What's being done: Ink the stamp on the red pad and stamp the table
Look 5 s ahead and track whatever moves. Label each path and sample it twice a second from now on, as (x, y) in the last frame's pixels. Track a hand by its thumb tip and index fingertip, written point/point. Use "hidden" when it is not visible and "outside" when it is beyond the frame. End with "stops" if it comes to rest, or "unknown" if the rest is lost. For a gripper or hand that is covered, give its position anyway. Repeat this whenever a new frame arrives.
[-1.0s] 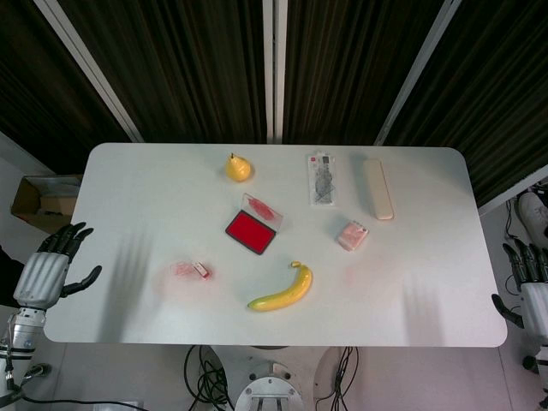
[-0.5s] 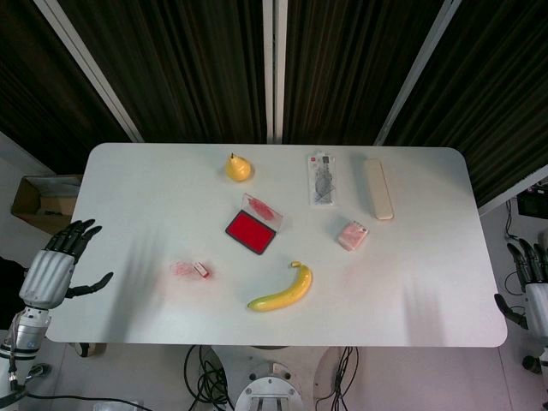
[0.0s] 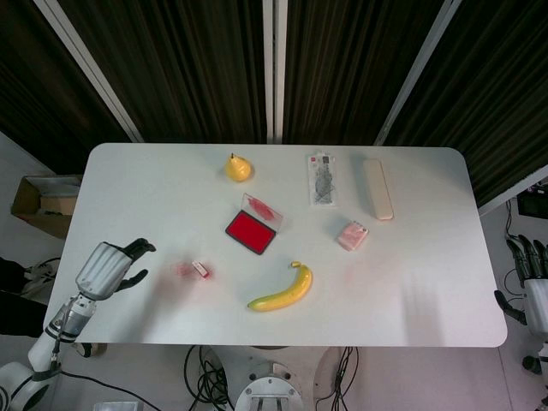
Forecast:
small white and red stamp: (201, 271) (201, 271) (201, 271) (201, 271) (202, 271) (202, 269) (235, 246) (253, 231) (252, 230) (230, 227) (169, 260)
left robot hand: (146, 271)/(155, 249) (190, 277)/(205, 257) (196, 277)/(207, 261) (199, 275)/(207, 264) (201, 274)/(205, 265) (204, 273)/(206, 264) (236, 250)/(240, 240) (255, 236)/(258, 224) (254, 235)/(257, 223) (233, 232)/(235, 221) (171, 264)/(171, 254)
right robot hand: (496, 291)/(507, 241) (499, 293)/(511, 242) (501, 293)/(514, 242) (502, 293)/(516, 241) (502, 293)/(516, 242) (502, 293)/(516, 242) (505, 294)/(520, 243) (518, 293)/(535, 242) (519, 294)/(536, 242) (513, 292)/(528, 241) (505, 293)/(517, 242)

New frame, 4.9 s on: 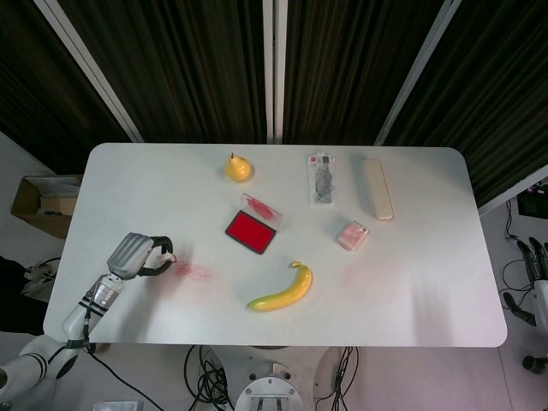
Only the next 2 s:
small white and red stamp: (168, 259) (177, 266) stops
left robot hand: (169, 263)/(170, 253) (179, 269)/(181, 259) (179, 266)/(184, 256) (177, 265)/(186, 253) (162, 262)/(171, 236)

